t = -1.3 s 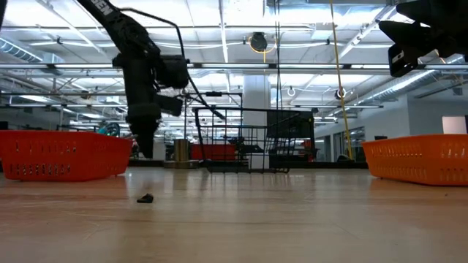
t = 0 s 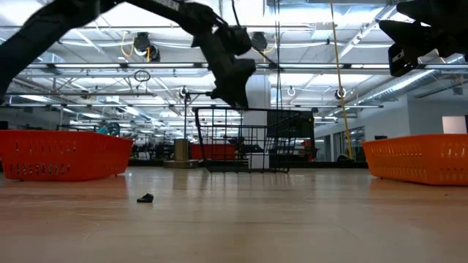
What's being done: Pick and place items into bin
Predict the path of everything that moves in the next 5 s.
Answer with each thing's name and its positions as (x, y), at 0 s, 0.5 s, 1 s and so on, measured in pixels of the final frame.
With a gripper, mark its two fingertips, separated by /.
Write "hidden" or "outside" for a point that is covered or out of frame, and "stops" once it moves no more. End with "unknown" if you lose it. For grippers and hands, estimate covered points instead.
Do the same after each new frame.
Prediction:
small white box: (243, 103) (235, 133) (238, 146) (240, 159) stops
robot's left gripper: (242, 112)/(245, 110) (231, 139)/(235, 136) (232, 159)/(237, 158) (231, 158)/(236, 155) (223, 113)/(227, 110) (248, 26)/(247, 14) (180, 55)/(168, 42) (132, 87)/(122, 78) (104, 65)/(89, 56) (108, 89)/(100, 83) (109, 90)/(100, 84)
robot's right gripper: (393, 26)/(379, 40) (393, 26)/(379, 39) (393, 26)/(379, 39) (393, 26)/(379, 40) (393, 26)/(379, 39) (393, 26)/(379, 40) (393, 23)/(379, 37) (367, 58)/(361, 65) (383, 47)/(376, 56) (379, 73)/(374, 79) (377, 40)/(371, 50)

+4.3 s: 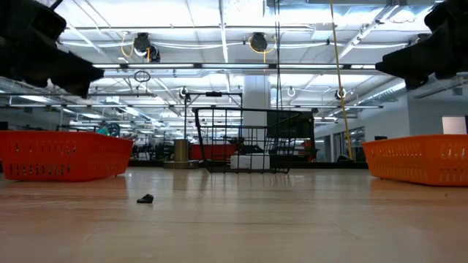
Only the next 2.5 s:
robot's left gripper: (104, 71)/(92, 64) (108, 90)/(100, 84) stops
robot's right gripper: (380, 58)/(375, 65) (377, 56)/(372, 64) (377, 39)/(371, 49) stops

